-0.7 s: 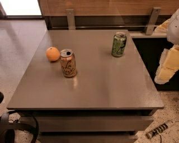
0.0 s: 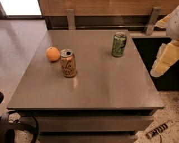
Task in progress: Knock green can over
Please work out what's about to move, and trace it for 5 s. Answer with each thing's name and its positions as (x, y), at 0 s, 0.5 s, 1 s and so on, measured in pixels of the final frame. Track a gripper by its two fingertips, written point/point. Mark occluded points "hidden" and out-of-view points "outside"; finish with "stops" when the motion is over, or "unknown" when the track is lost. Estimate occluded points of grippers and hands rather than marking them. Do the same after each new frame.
green soda can: (119, 45) (119, 45) (119, 45) (119, 45) (119, 45) (119, 45) (119, 45) (119, 44) (119, 43) (119, 42) (119, 37)
robot gripper with yellow fingers: (153, 75)/(155, 25) (142, 65)/(156, 25) (132, 56)/(157, 25) (126, 48)/(154, 22) (123, 47)/(149, 23) (118, 48)/(140, 27) (114, 48)/(132, 33) (112, 46)/(123, 37) (113, 45)/(120, 38) (113, 44)/(120, 37) (113, 39)/(119, 33)

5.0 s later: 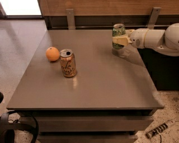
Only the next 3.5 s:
green soda can: (119, 37) (120, 37) (122, 40) (122, 44) (118, 48) (115, 50) stops
robot gripper with yellow fingers: (113, 39)/(119, 33) (114, 40)/(120, 34) (116, 44)/(121, 37) (116, 49)/(120, 41) (113, 54)/(116, 45) (110, 56)/(114, 48) stops

